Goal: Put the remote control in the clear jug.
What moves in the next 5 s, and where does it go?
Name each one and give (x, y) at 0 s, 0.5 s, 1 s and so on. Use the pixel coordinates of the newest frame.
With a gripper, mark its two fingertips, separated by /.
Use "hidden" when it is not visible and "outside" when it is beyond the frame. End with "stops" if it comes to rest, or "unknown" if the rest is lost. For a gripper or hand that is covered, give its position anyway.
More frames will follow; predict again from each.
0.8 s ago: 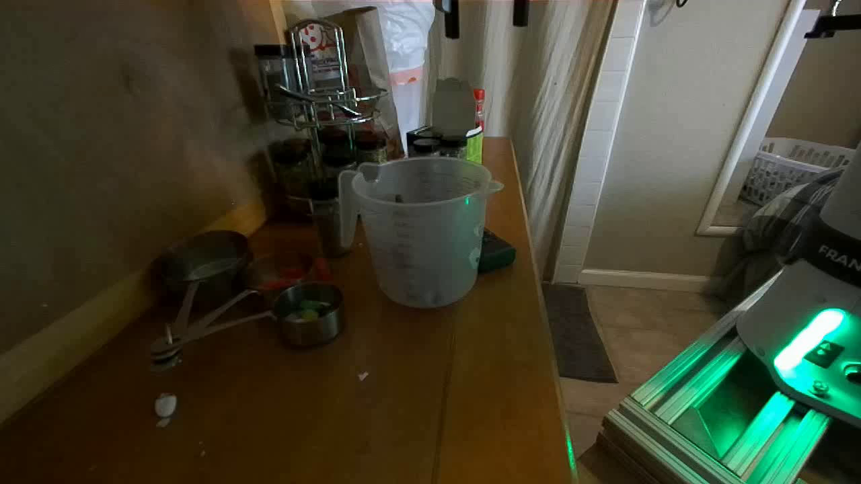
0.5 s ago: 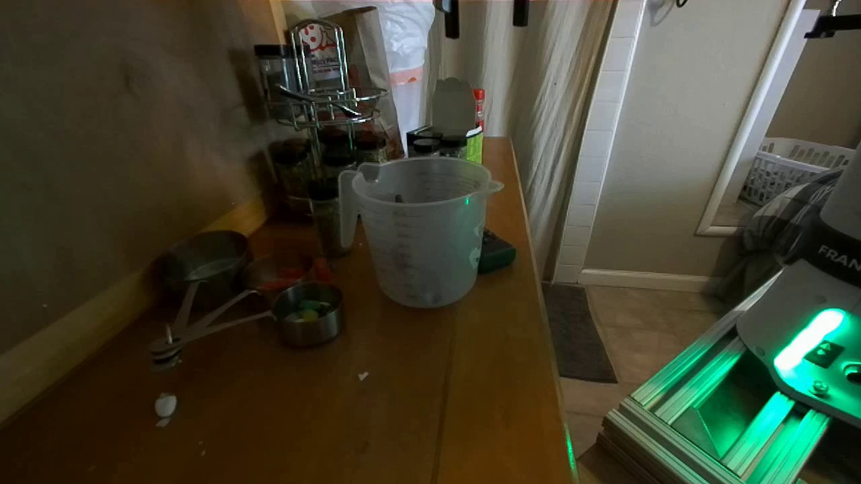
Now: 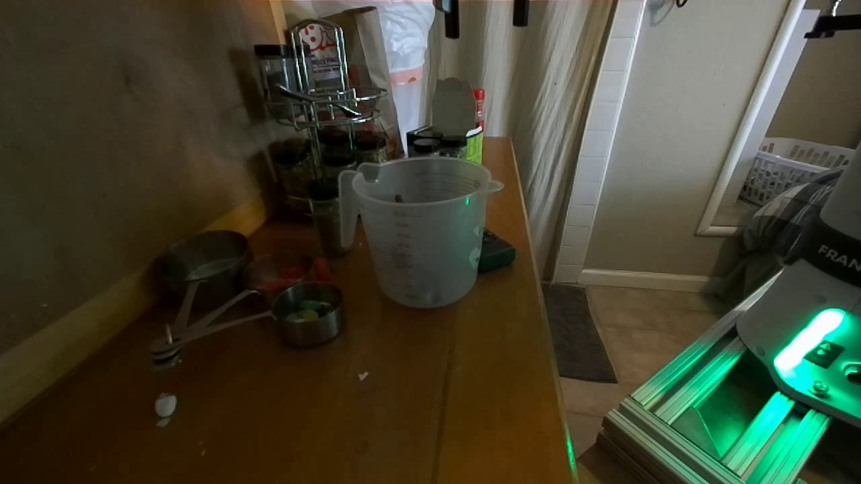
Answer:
black remote control: (461, 229) (461, 229) (461, 229) (461, 229) (461, 229) (461, 229) (461, 229) (463, 226) (467, 218) (471, 211) (472, 193)
gripper: (517, 25)/(455, 37) (514, 59)/(449, 62) (500, 137)/(438, 136) (499, 145)/(438, 146) (471, 156)/(415, 162) (450, 183)/(395, 191) (454, 196)/(401, 207) (447, 209)/(414, 217) (444, 205)/(414, 212) (444, 183)/(414, 190) (461, 158)/(430, 164)

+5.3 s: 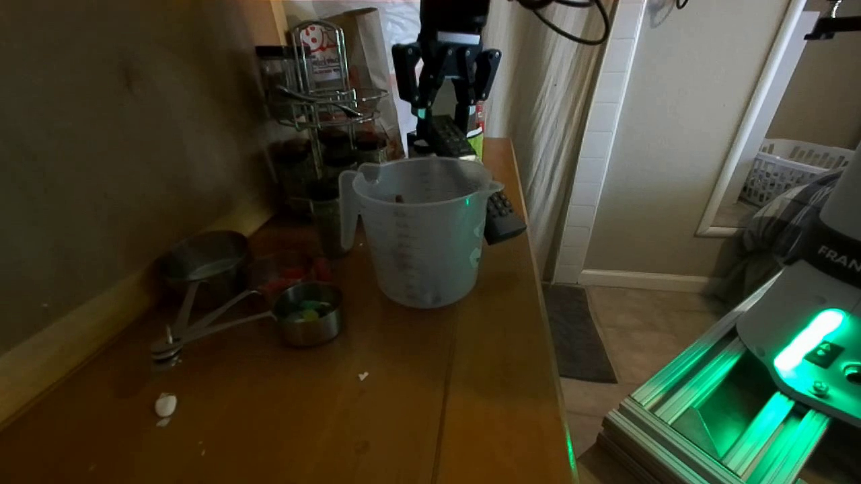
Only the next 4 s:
black remote control: (471, 177) (468, 136) (484, 69) (465, 26) (427, 47) (394, 73) (367, 99) (377, 127) (386, 159)
gripper: (457, 134)/(425, 138) (453, 92)/(417, 95) (483, 1)/(442, 8) outside outside (373, 8)/(329, 10) (354, 30)/(307, 28) (365, 53)/(319, 49) (380, 60)/(325, 53)

